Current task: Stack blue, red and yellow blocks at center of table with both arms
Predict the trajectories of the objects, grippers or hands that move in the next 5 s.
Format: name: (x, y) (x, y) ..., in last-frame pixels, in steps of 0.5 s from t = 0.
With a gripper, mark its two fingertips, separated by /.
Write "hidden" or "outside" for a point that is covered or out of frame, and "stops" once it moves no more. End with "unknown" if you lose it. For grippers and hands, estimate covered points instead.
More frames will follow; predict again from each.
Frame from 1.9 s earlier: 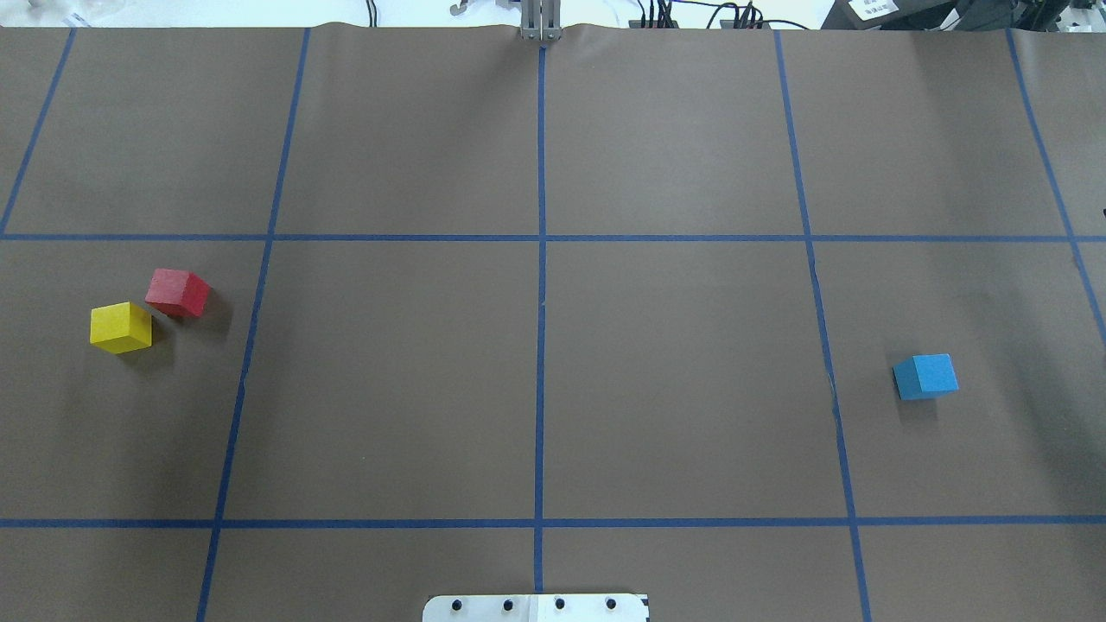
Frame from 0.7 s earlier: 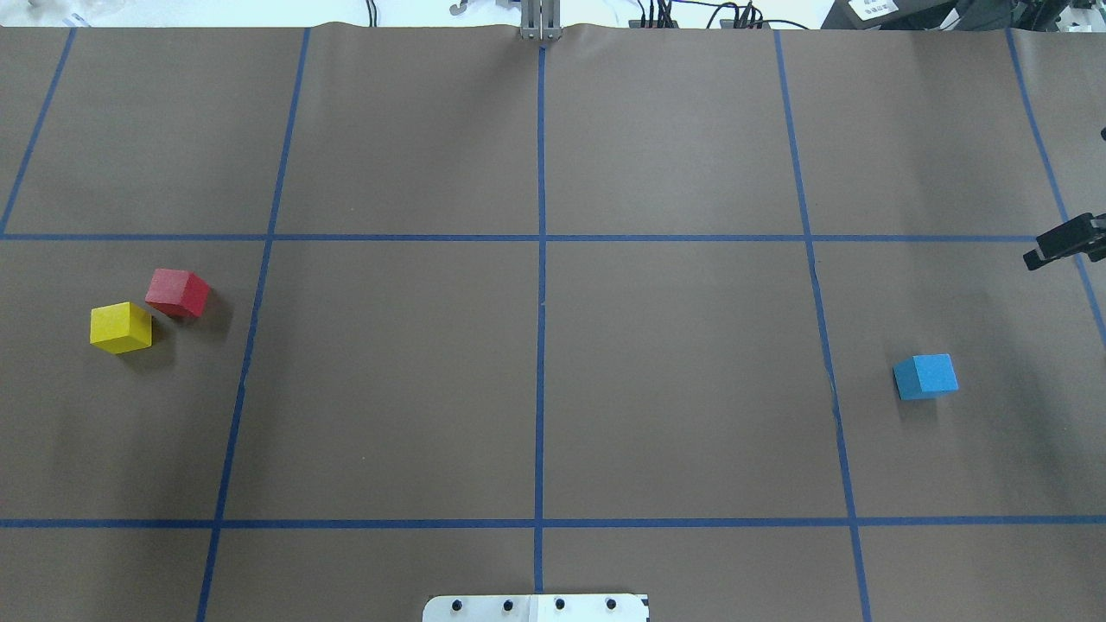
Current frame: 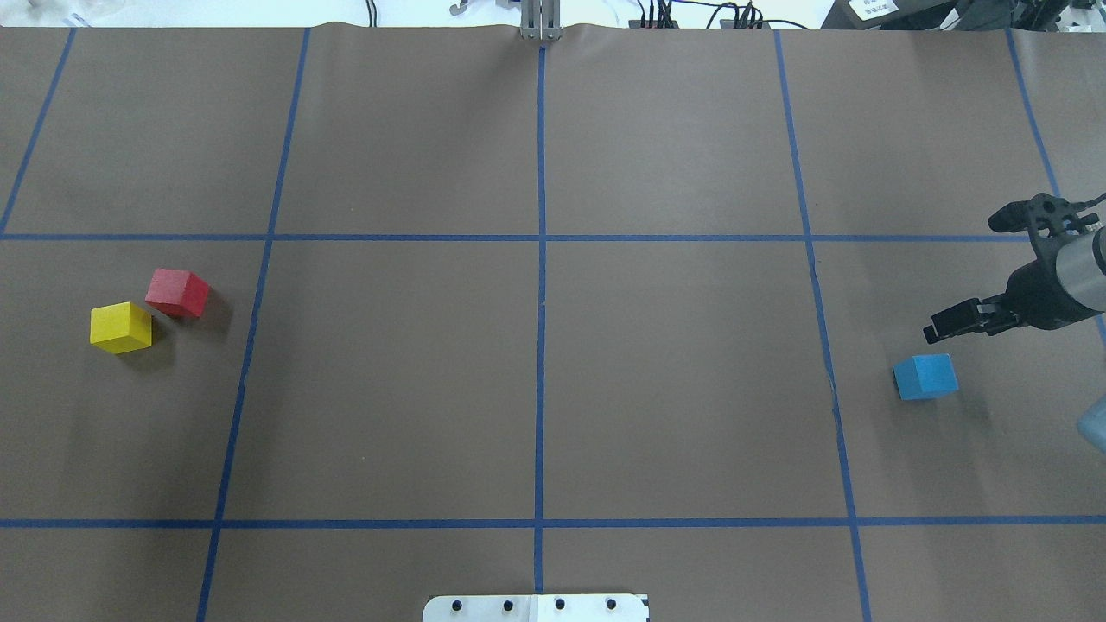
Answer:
blue block: (925, 377) (925, 377) (925, 378) (866, 345) (706, 259) (590, 258) (546, 265) (539, 271) stops
robot's left gripper: outside outside outside outside outside outside outside outside outside outside/(56, 229) (95, 229)/(158, 240)
robot's right gripper: (930, 336)/(986, 328) (893, 360)/(951, 357) (899, 374)/(946, 372) (854, 348)/(887, 347) (681, 248)/(717, 250) (562, 248)/(597, 250) (525, 262)/(560, 265) (522, 274)/(557, 277) (510, 276)/(563, 280) (530, 249)/(594, 257) (623, 257)/(687, 265)

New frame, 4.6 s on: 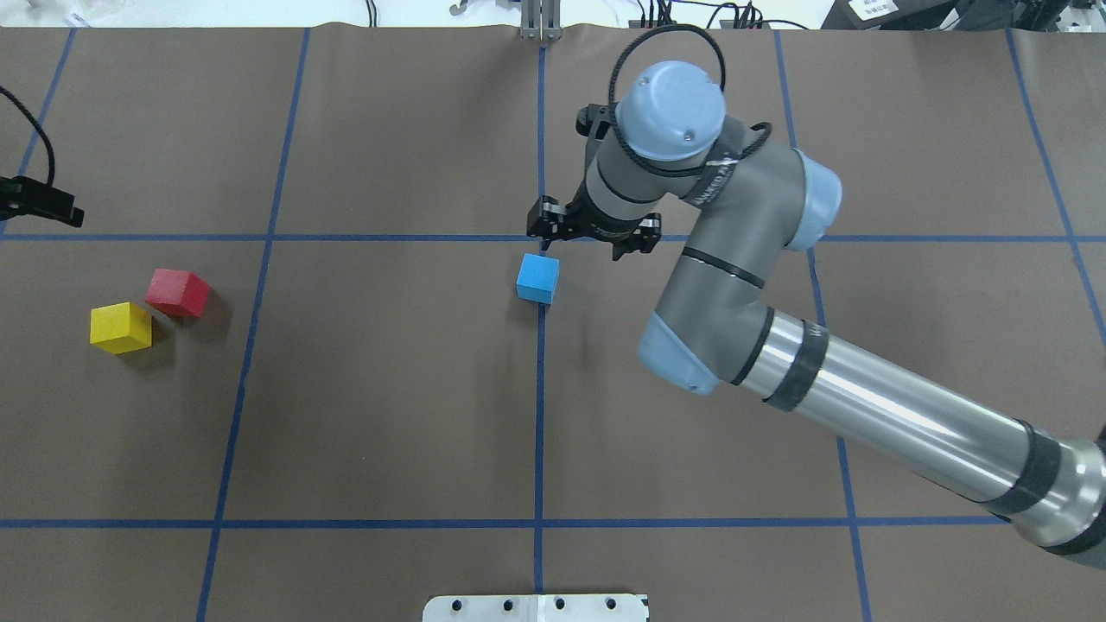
red block: (176, 292) (176, 292) (176, 292) (176, 292) (179, 294) (201, 284) (264, 245) (415, 232) (500, 240) (523, 248) (530, 257)
robot's left gripper: (4, 216)/(74, 224) (105, 235)/(167, 247) (127, 258)/(187, 270) (134, 267)/(194, 277) (150, 286)/(208, 294) (166, 294)/(205, 300) (237, 254)/(273, 254) (398, 232)/(439, 231) (496, 237)/(536, 240) (506, 247)/(545, 252) (513, 254)/(551, 262)
robot's right gripper: (547, 248)/(611, 256) (627, 258)/(690, 266) (632, 259)/(695, 266) (633, 258)/(696, 265) (636, 258)/(700, 266) (671, 251)/(735, 260) (777, 238)/(841, 246) (901, 241)/(966, 239) (925, 244)/(991, 241) stops

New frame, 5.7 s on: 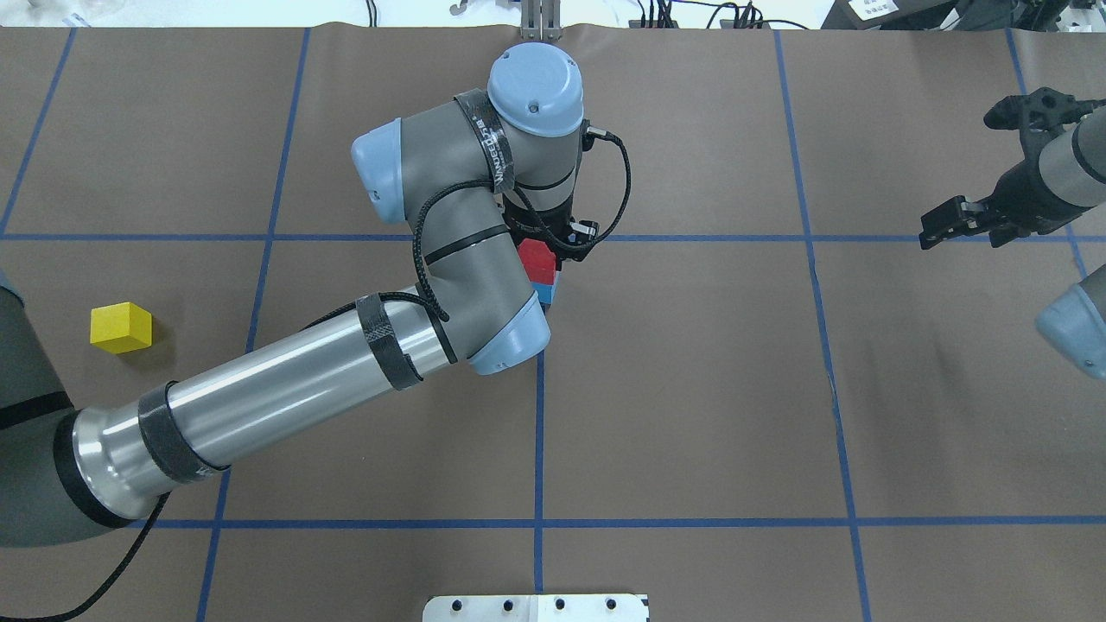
robot's left gripper: (520, 258)/(557, 266) (522, 253)/(559, 262) (521, 255)/(557, 263) (519, 257)/(556, 265) (516, 261)/(553, 269) (511, 260)/(566, 273) (505, 247)/(571, 260) (314, 247)/(383, 263) (88, 274)/(159, 289) (62, 296)/(132, 294) (70, 300)/(138, 290)

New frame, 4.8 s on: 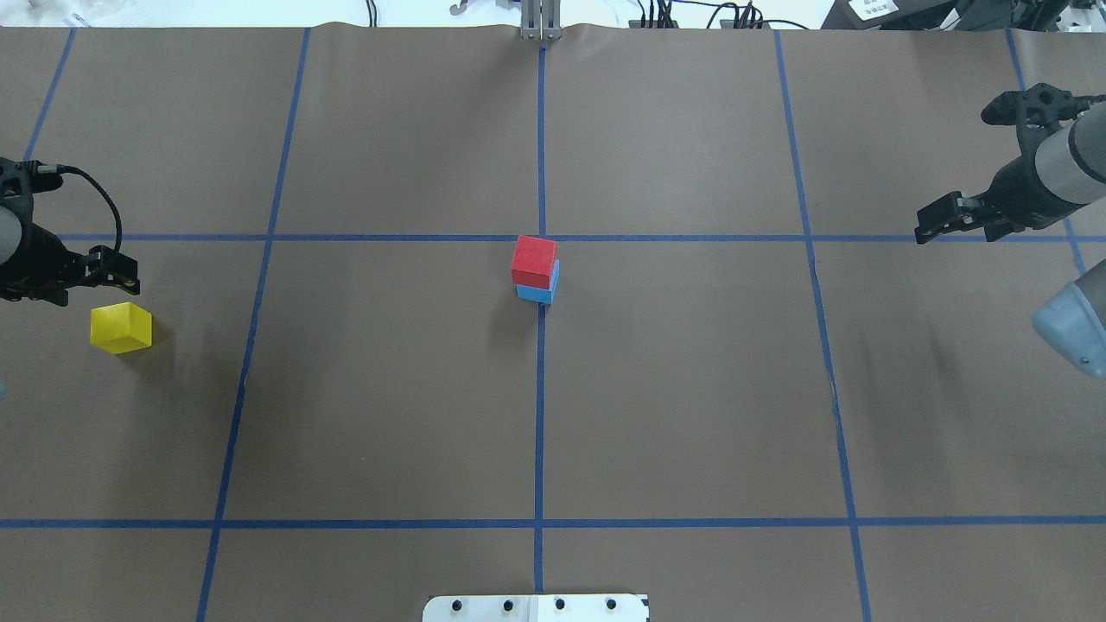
yellow block: (121, 327) (124, 329) (127, 331) (147, 338) (311, 261) (418, 231) (478, 239) (534, 247) stops
robot's left gripper: (69, 299)/(136, 290) (78, 311)/(145, 301) (90, 327)/(153, 318) (135, 342)/(172, 335) (284, 251)/(325, 243) (463, 228)/(505, 227) (511, 251)/(551, 254) stops

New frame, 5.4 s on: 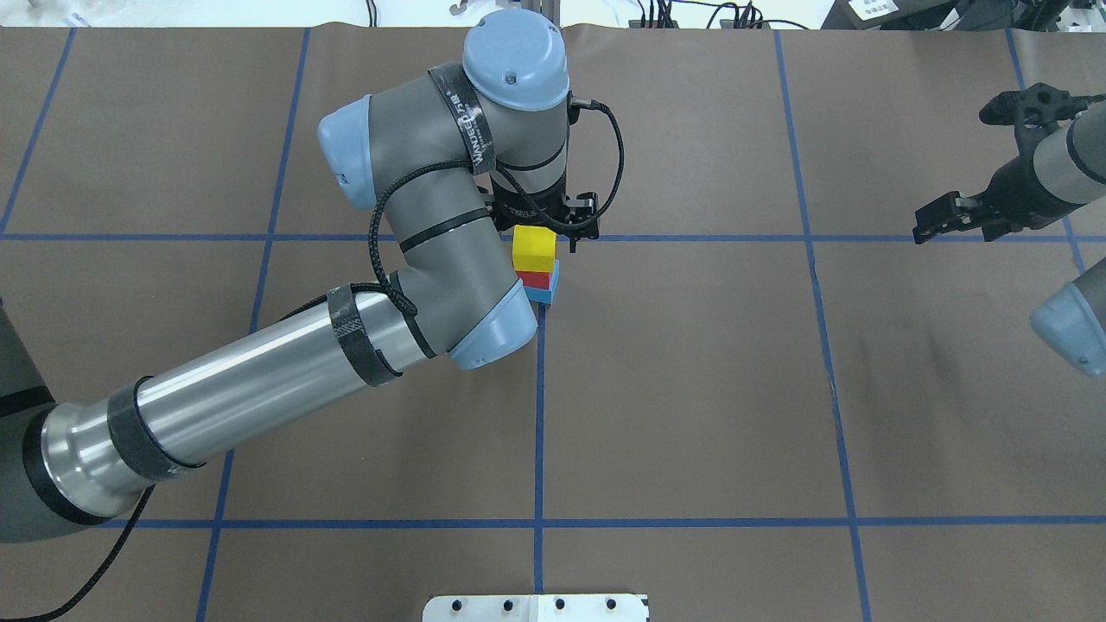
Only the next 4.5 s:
robot's left gripper: (502, 242)/(570, 248) (421, 231)/(498, 236) (123, 212)/(200, 231) outside outside outside outside outside outside outside
robot's right gripper: (918, 237)/(983, 235) (925, 236)/(990, 233) (963, 213)/(1029, 214) (1014, 203)/(1076, 206) (1044, 188)/(1104, 192) (1063, 179)/outside (1069, 187)/outside (1083, 194)/outside (1088, 201)/outside (1088, 201)/outside

